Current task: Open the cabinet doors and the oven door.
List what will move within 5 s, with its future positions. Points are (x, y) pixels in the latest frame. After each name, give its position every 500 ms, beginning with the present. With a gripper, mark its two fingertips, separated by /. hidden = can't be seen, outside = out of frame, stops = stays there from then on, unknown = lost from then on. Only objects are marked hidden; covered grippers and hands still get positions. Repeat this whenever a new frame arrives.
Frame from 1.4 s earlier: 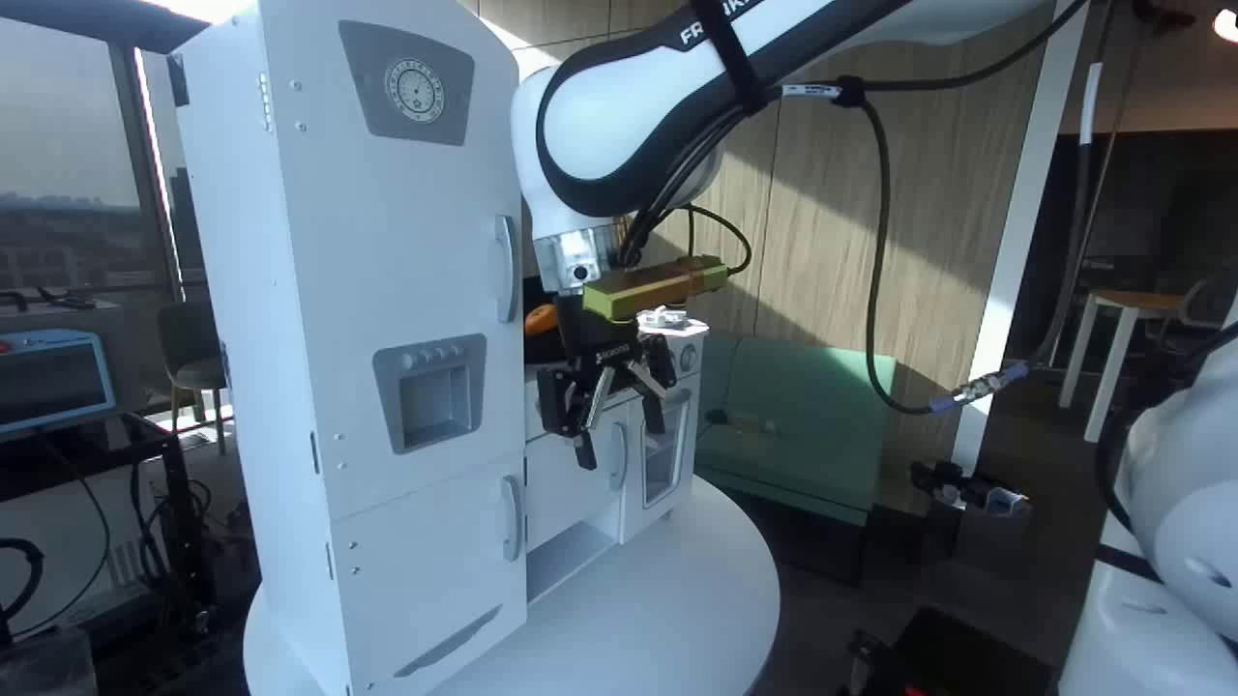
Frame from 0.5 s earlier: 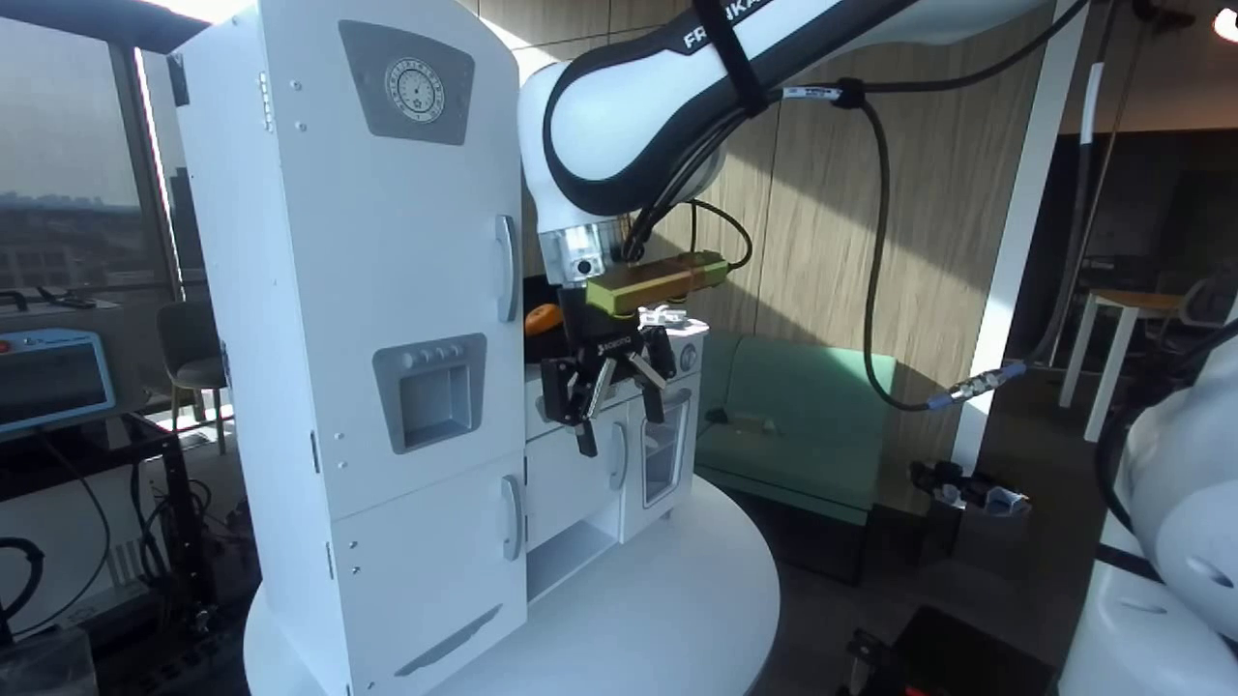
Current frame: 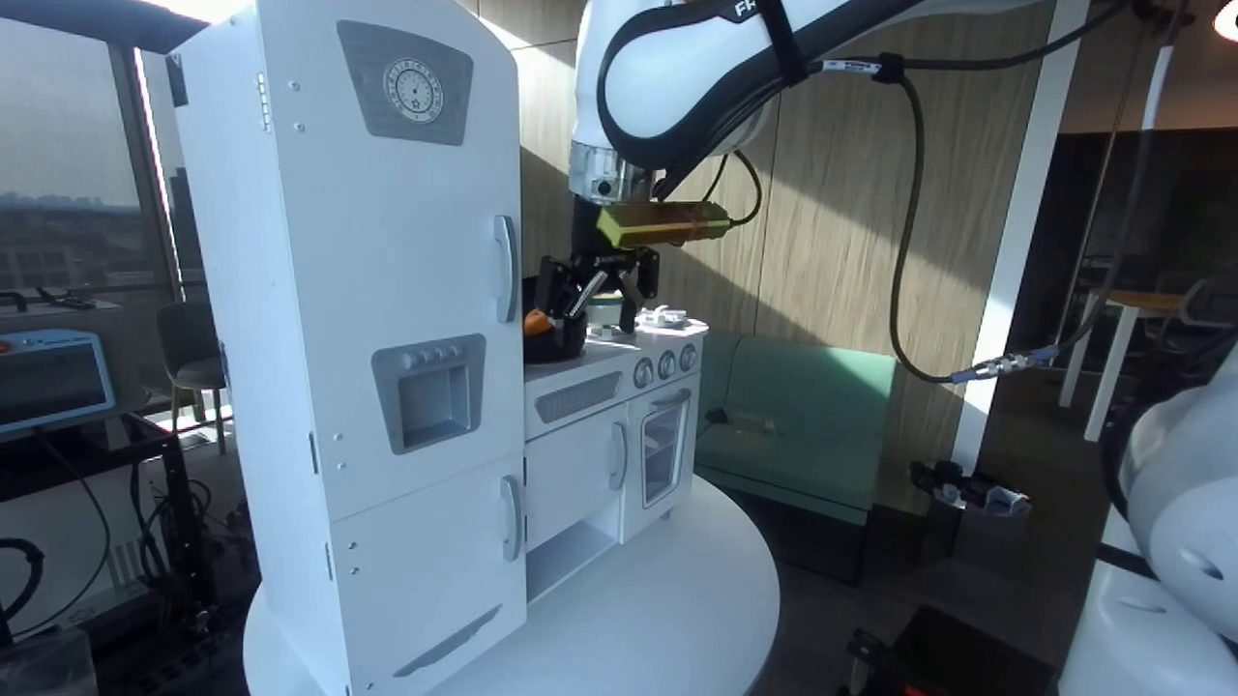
large white toy fridge door with dispenser: (410, 257) (410, 257) (410, 257) (410, 257) (410, 258) (410, 261) (410, 264) (391, 273) (324, 299) (244, 306) (164, 313)
gripper: (624, 329)/(566, 343) (570, 264)/(514, 278) (540, 272)/(486, 288) (511, 269)/(460, 289) (510, 271)/(461, 293) (540, 272)/(487, 298) (655, 233)/(595, 271) (779, 208)/(722, 253) (730, 279)/(677, 317) (637, 350)/(583, 382) (632, 357)/(579, 389)

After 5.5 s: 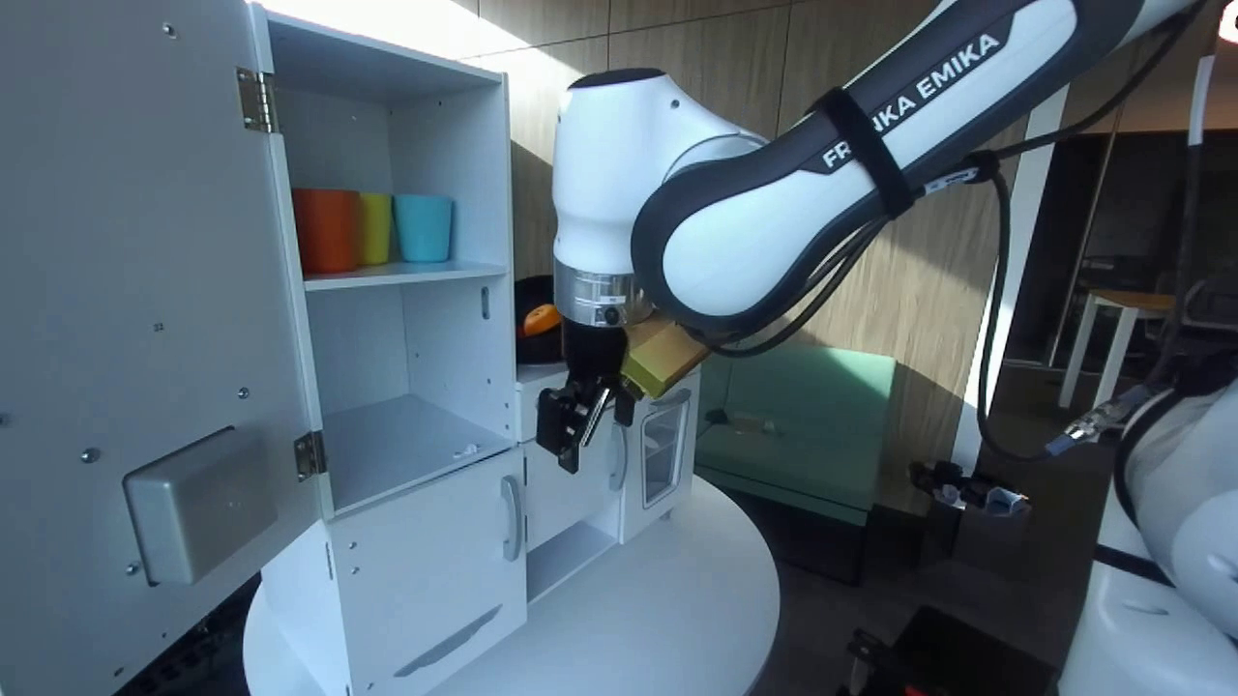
white toy freezer door: (437, 576) (437, 576) (437, 576) (437, 576) (437, 576) (437, 576) (437, 576) (437, 589) (445, 614) (425, 634) (350, 639)
gripper: (620, 419)/(570, 462) (614, 486)/(567, 543) (595, 481)/(546, 521) (569, 473)/(522, 504) (548, 501)/(503, 534) (526, 521)/(487, 563) (518, 508)/(485, 557) (526, 520)/(488, 571) (563, 565)/(524, 631) (657, 491)/(633, 568) (647, 419)/(617, 477)

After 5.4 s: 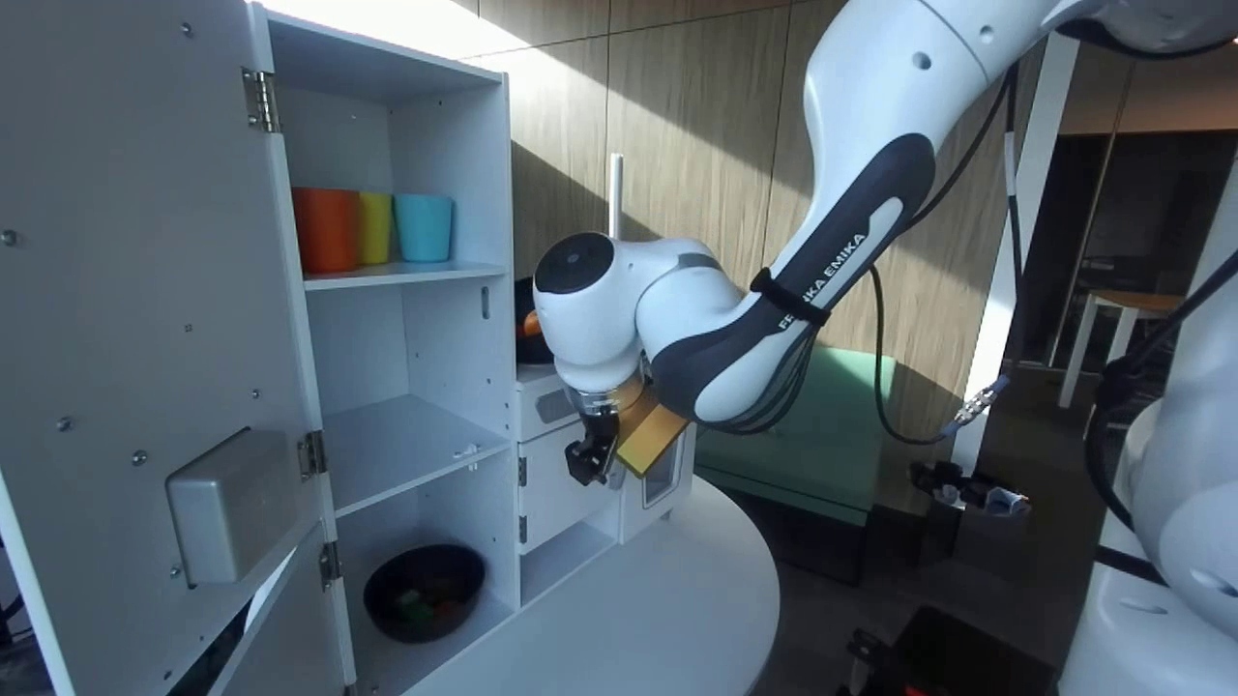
gripper: (640, 430)/(600, 475) (640, 454)/(596, 493) (627, 453)/(585, 489) (660, 445)/(616, 462) (645, 443)/(602, 450) (653, 429)/(616, 440) (630, 431)/(597, 445) (621, 434)/(591, 450) (633, 437)/(606, 460) (676, 417)/(648, 449) (664, 424)/(632, 453)

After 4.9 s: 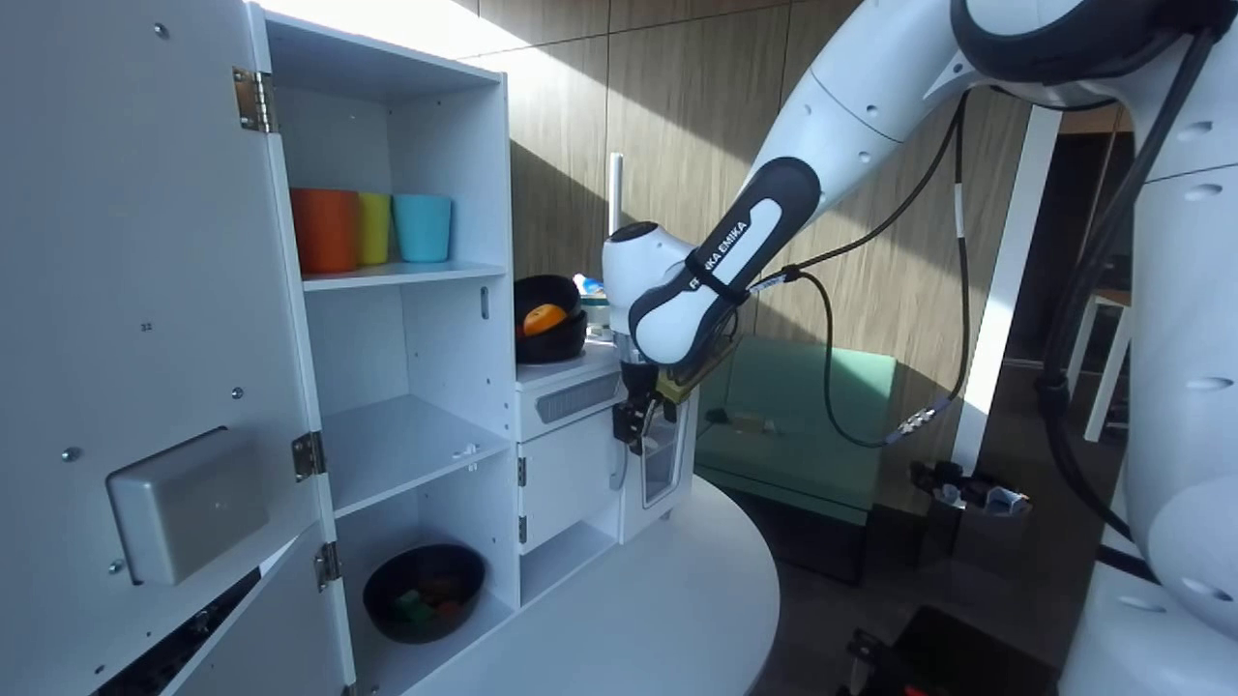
gripper: (670, 419)/(639, 450) (641, 434)/(606, 456) (622, 438)/(586, 456) (623, 436)/(590, 452) (651, 430)/(620, 452) (678, 380)/(648, 414) (693, 391)/(653, 419) (700, 389)/(655, 409) (694, 395)/(645, 405) (683, 411)/(634, 408) (681, 405)/(631, 397)

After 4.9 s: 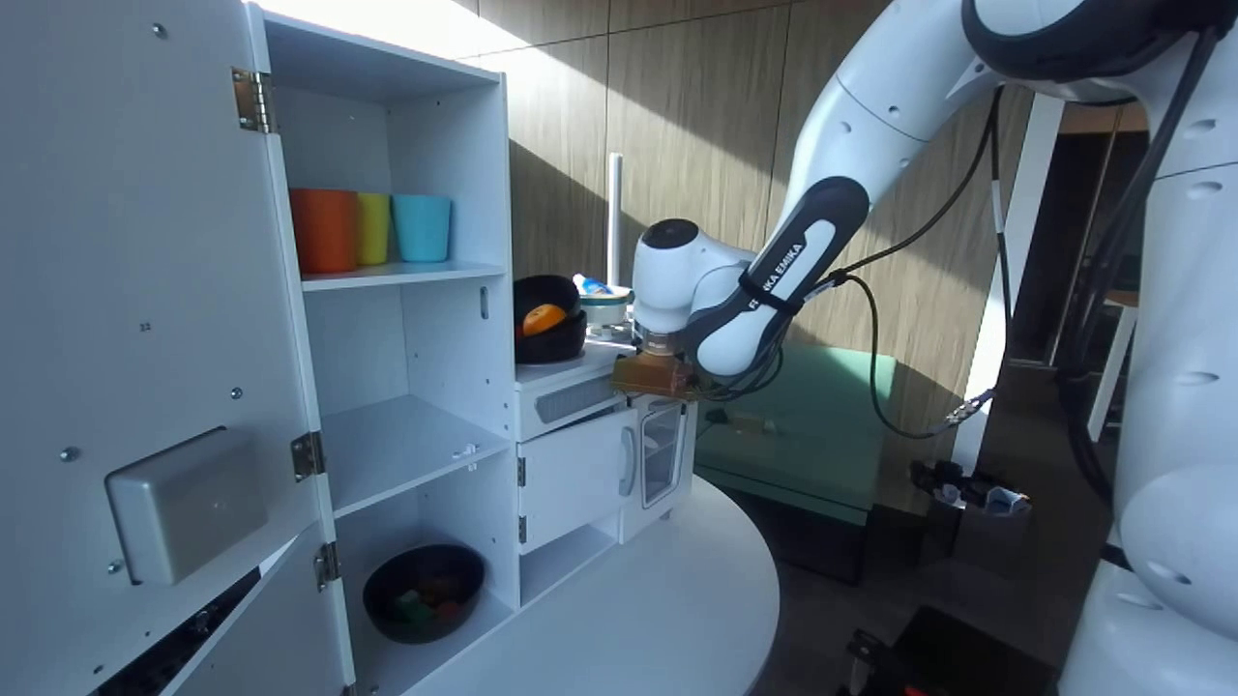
small white cabinet door with grey handle: (578, 476) (578, 476) (581, 477) (582, 478) (587, 481) (588, 481) (588, 481) (588, 482) (591, 485) (597, 499) (600, 514)
gripper: (681, 408)/(632, 401) (677, 405)/(628, 396) (678, 415)/(629, 406) (680, 420)/(630, 411) (693, 416)/(642, 414) (714, 394)/(662, 399) (709, 387)/(658, 386) (692, 419)/(641, 417) (676, 438)/(624, 436) (688, 438)/(634, 451) (693, 429)/(641, 455)

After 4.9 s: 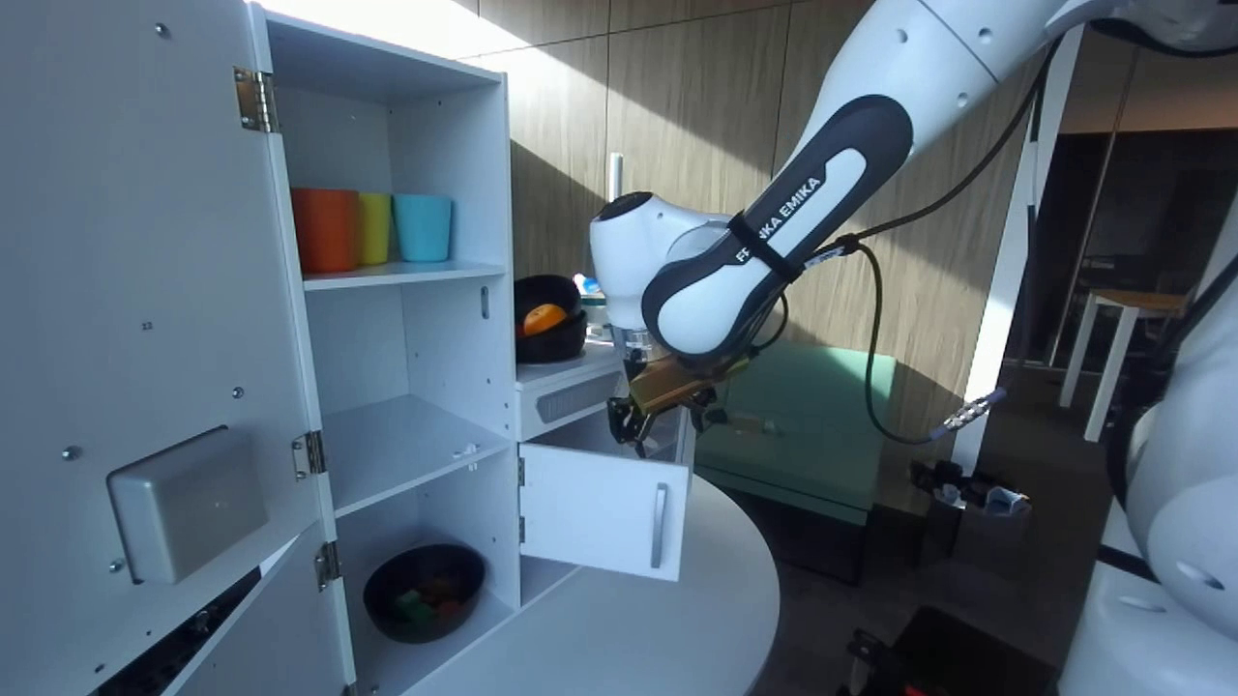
small white cabinet door with grey handle: (602, 510) (587, 534) (559, 549) (544, 556) stops
gripper: (696, 426)/(644, 451) (671, 455)/(620, 482) (638, 459)/(585, 486) (682, 427)/(630, 446) (696, 419)/(645, 431) (696, 402)/(647, 405) (686, 410)/(637, 408) (671, 423)/(624, 410) (668, 425)/(621, 413) (676, 436)/(629, 427) (681, 422)/(634, 414)

